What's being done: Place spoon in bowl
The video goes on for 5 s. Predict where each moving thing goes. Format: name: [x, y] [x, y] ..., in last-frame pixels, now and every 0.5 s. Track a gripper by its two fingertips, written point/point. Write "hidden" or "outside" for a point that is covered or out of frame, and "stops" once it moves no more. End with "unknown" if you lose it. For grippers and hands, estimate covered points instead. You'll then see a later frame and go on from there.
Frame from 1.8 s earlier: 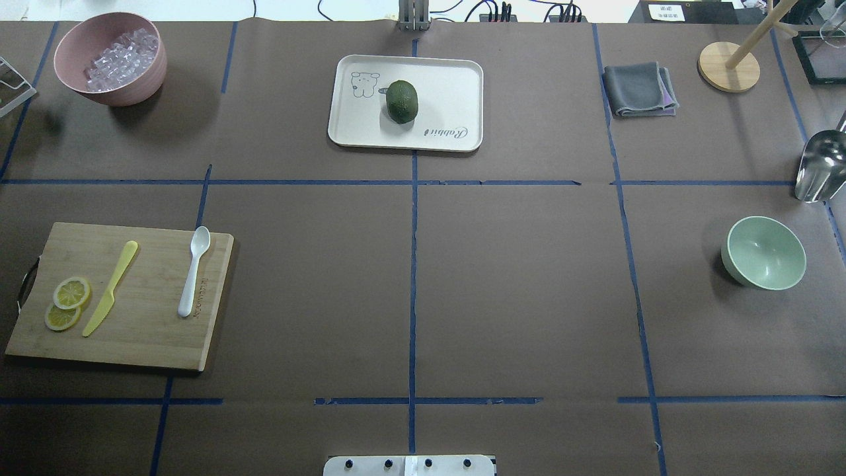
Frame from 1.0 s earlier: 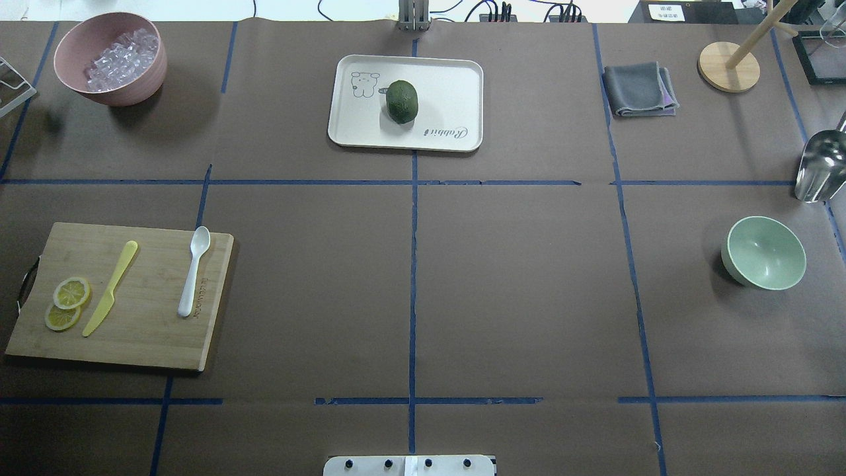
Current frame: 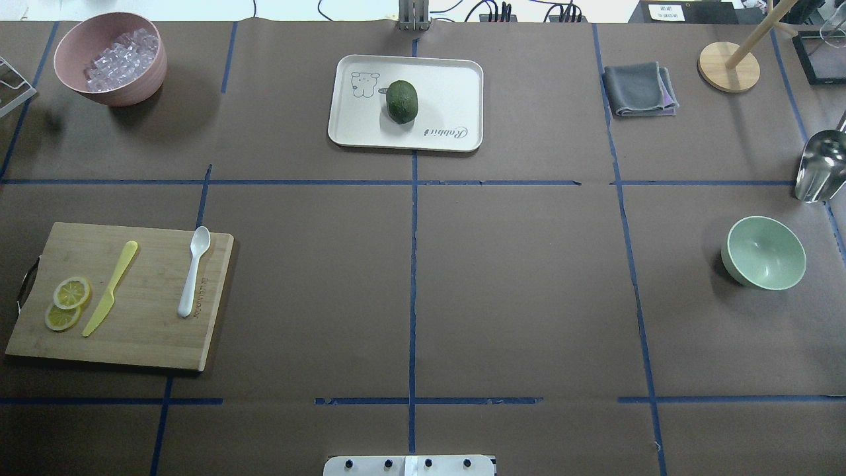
light green bowl: [764, 253] [764, 253] [764, 253] [764, 253] [764, 253] [758, 249] [731, 231] [640, 197] [487, 229] [413, 254] [406, 258]
robot's right gripper: outside outside [845, 213]/outside [795, 242]/[840, 243] [777, 255]/[819, 254] [786, 257]/[795, 257] [752, 234]/[754, 234] [610, 201]/[612, 202] [479, 240]/[481, 240] [444, 263]/[447, 264] [441, 267]/[444, 268]

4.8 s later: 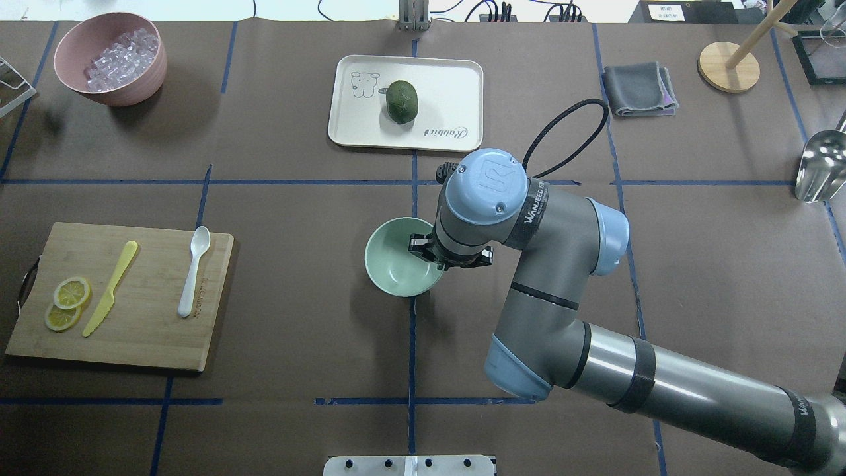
robot's left gripper: outside outside outside outside outside/[24, 206] [109, 250]/[164, 248] [153, 263]/[202, 261] [165, 278]/[213, 277] [174, 284]/[218, 284] stops
robot's right gripper: [440, 265]/[443, 265] [441, 268]/[447, 269] [427, 259]/[468, 264] [451, 222]/[505, 228] [539, 188]/[599, 183] [685, 163]/[742, 152] [813, 168]/outside outside outside outside outside

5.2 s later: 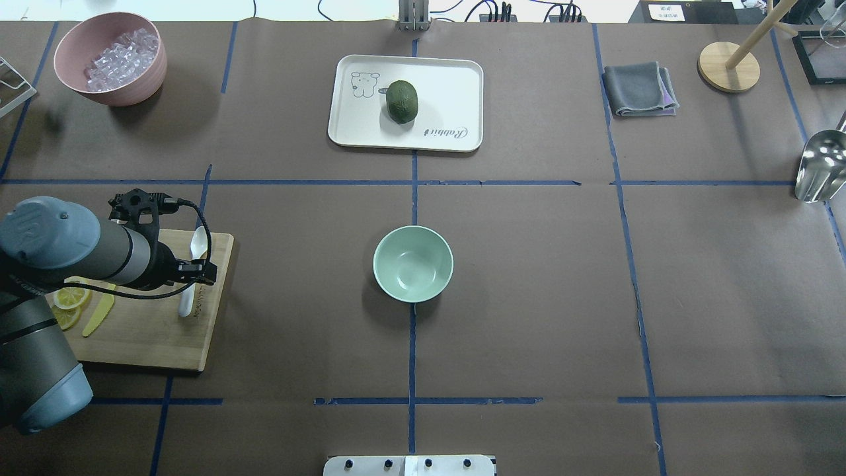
white plastic spoon: [194, 270] [194, 270] [194, 269] [194, 269] [221, 272] [294, 284] [366, 295] [419, 300] [418, 288] stops
robot's left gripper: [177, 279]/[214, 279] [178, 280]/[213, 280] [183, 280]/[210, 280] [192, 279]/[202, 279] [190, 275]/[200, 274] [242, 256]/[253, 254] [359, 301]/[369, 298] [422, 302]/[433, 298] [419, 281]/[429, 277] [416, 286]/[426, 283] [405, 291]/[438, 280]

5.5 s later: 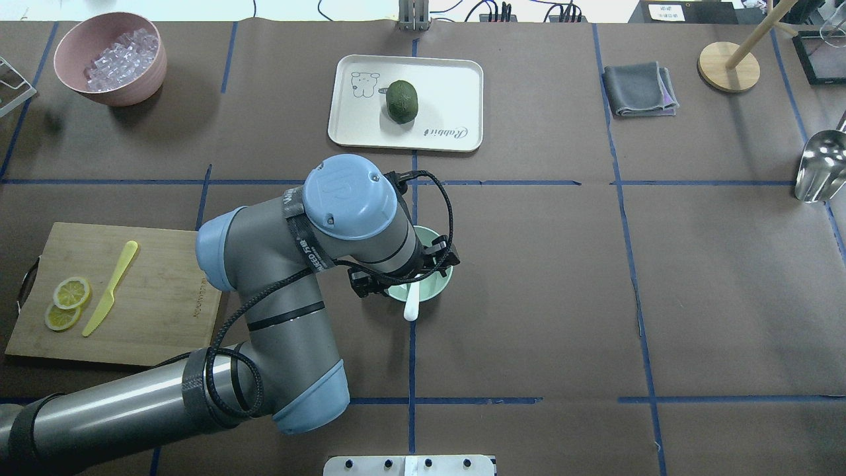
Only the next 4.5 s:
robot's left gripper: [382, 286]/[435, 268] [250, 224]/[306, 222] [88, 172]/[143, 180] outside outside outside outside stops

